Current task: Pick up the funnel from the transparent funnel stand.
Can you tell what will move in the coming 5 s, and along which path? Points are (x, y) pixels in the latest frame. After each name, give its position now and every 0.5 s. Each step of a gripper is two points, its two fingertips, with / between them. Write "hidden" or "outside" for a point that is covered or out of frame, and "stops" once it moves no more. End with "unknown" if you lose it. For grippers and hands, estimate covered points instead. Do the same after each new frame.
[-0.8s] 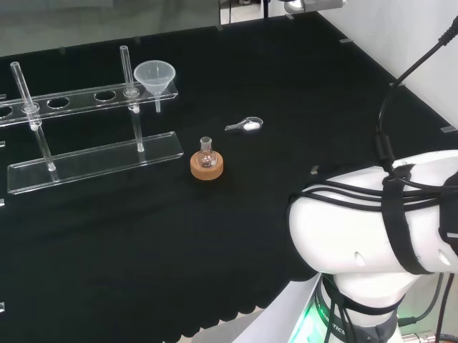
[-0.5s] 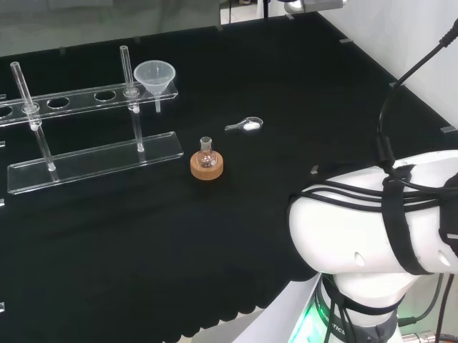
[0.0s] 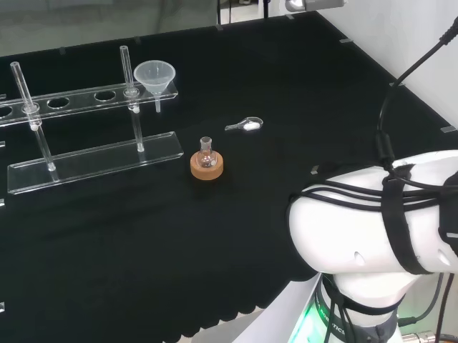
robot gripper: outside outside outside outside (164, 16)/(176, 0) (151, 38)/(162, 14) (134, 65)/(145, 31) (132, 85)/(139, 50) (138, 95)/(139, 58) (145, 95)/(142, 60) (151, 99)/(146, 63)

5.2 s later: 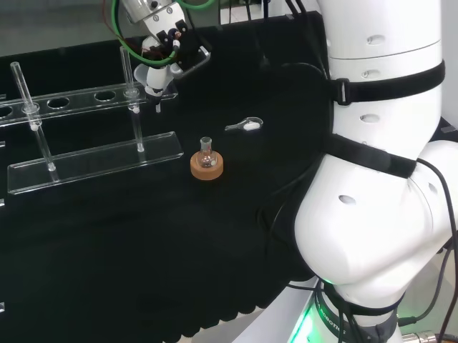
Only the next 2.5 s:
translucent plastic funnel: (155, 80) (155, 81) (155, 82) (155, 82) (156, 81) (157, 55)
robot gripper: (154, 101)/(147, 65) (155, 96)/(151, 71) (154, 96)/(151, 71) (152, 96)/(150, 71) (152, 98)/(150, 71) (153, 75)/(148, 46)

